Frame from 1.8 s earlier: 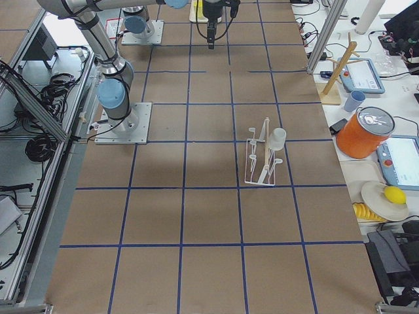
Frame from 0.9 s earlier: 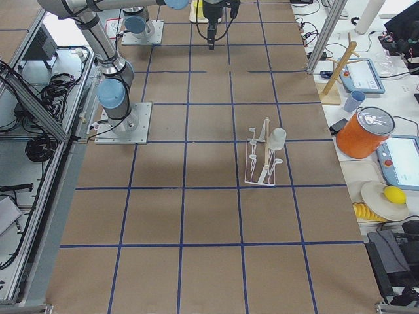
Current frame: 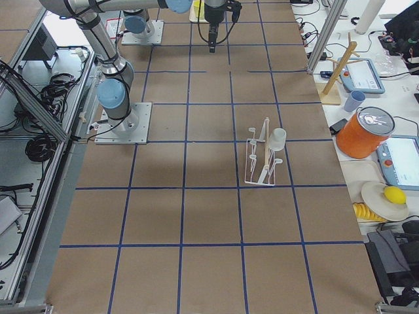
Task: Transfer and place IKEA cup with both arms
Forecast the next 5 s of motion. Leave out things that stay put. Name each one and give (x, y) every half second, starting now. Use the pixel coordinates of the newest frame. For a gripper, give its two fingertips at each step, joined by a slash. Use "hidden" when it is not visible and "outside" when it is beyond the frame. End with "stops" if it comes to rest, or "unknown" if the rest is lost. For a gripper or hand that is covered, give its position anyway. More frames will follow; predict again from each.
robot's right gripper: (215, 39)/(212, 53) (225, 48)/(222, 61) (241, 65)/(240, 80) (263, 77)/(264, 93) (274, 96)/(278, 112) (276, 113)/(281, 129) (276, 123)/(281, 140) (275, 127)/(280, 143) stops

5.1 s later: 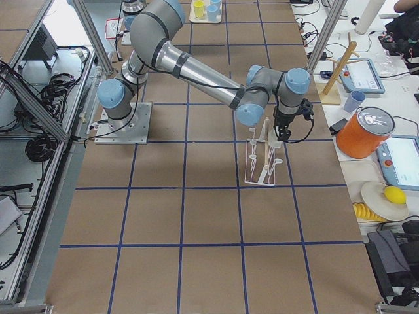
white plastic cup: (276, 138) (278, 137) (280, 135) (282, 127) (281, 108) (275, 77) hidden hidden hidden hidden hidden
robot's right gripper: (276, 127)/(280, 141) (277, 128)/(281, 139) (281, 125)/(285, 137) (283, 119)/(288, 131) (282, 102)/(287, 113) (271, 54)/(277, 65) (263, 17)/(265, 31) outside/(254, 10) outside outside outside

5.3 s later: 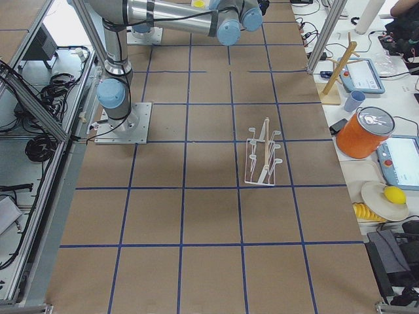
robot's right gripper: outside outside outside outside outside outside outside outside outside outside (250, 9)/(236, 25)

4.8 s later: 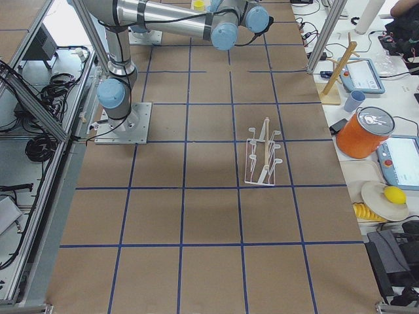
robot's right gripper: outside/(239, 14) (238, 28)/(226, 43) (223, 39)/(214, 51) (217, 48)/(209, 59) (215, 45)/(209, 57) stops

